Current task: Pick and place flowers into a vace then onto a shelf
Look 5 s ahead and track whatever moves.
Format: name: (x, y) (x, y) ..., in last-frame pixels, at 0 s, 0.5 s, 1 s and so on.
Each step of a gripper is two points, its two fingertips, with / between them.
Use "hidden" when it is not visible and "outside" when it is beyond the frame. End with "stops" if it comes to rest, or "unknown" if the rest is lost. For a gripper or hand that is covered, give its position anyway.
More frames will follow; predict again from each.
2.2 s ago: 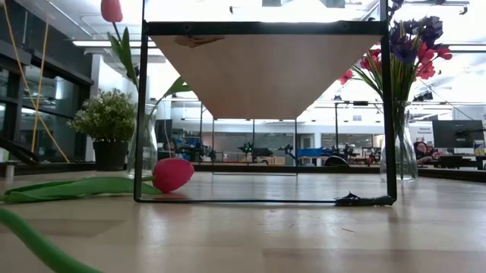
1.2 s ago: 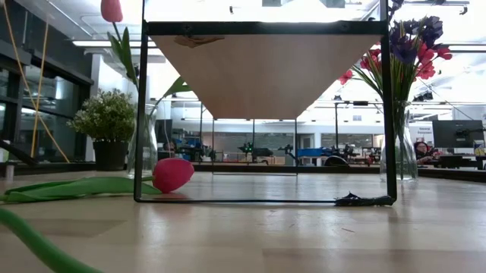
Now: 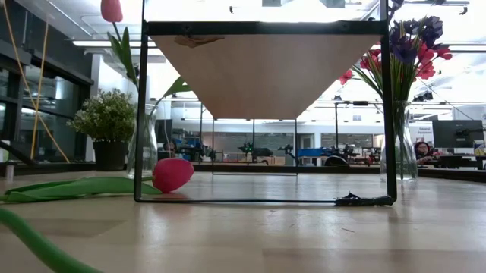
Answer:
yellow tulip: hidden hidden hidden hidden (176, 4) (173, 10) (168, 17) (164, 25) (161, 27) (158, 29) (156, 34)
robot's left gripper: outside outside outside outside (179, 12)/(179, 12) (169, 21)/(169, 21) (167, 25)/(167, 25) (163, 38)/(163, 38) (162, 49)/(162, 49) (158, 32)/(158, 32) (134, 31)/(134, 31)

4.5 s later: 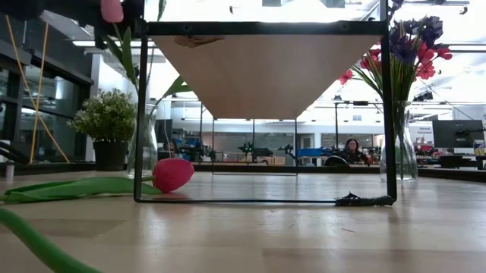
yellow tulip: (158, 29) (156, 34) (153, 39) (156, 50) (159, 61) (159, 63) (156, 58) (156, 63) (156, 66) stops
robot's left gripper: (156, 32)/(156, 32) (134, 31)/(134, 31) (150, 46)/(150, 46) (163, 59)/(163, 59) (161, 65)/(161, 65) (159, 50)/(159, 50) (157, 49)/(157, 49) (157, 59)/(157, 59) (156, 63)/(156, 63) (156, 64)/(156, 64) (156, 72)/(156, 72)

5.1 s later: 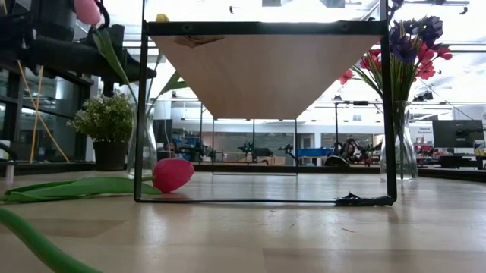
yellow tulip: (156, 70) (155, 69) (157, 83) (160, 96) stops
robot's left gripper: (156, 72)/(156, 72) (155, 74)/(155, 72) (153, 74)/(155, 71) (152, 75)/(155, 70) (147, 64)/(152, 61) (146, 70)/(152, 68) (143, 67)/(150, 65) (132, 45)/(140, 45) (142, 2)/(149, 1) outside outside

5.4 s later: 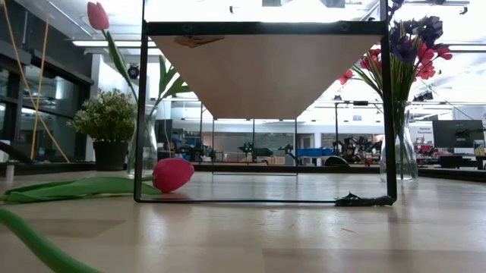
robot's right gripper: outside outside outside outside outside outside outside outside outside outside/(193, 48) outside/(212, 77)

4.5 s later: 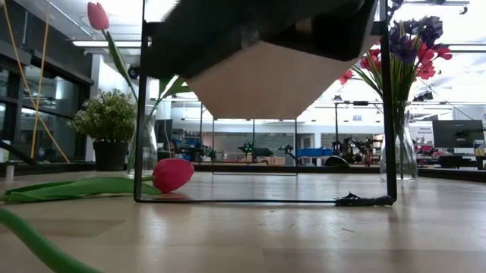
green flower stem: (40, 246) (40, 246) (40, 246) (40, 246) (40, 246) (40, 246) (36, 247) (24, 251) (24, 250) hidden hidden
robot's right gripper: outside/(193, 48) outside/(212, 77) (281, 89)/(312, 173) (225, 171)/(271, 200) (188, 264)/(248, 253) outside outside outside outside (170, 166)/(170, 166) (110, 15)/(110, 15)

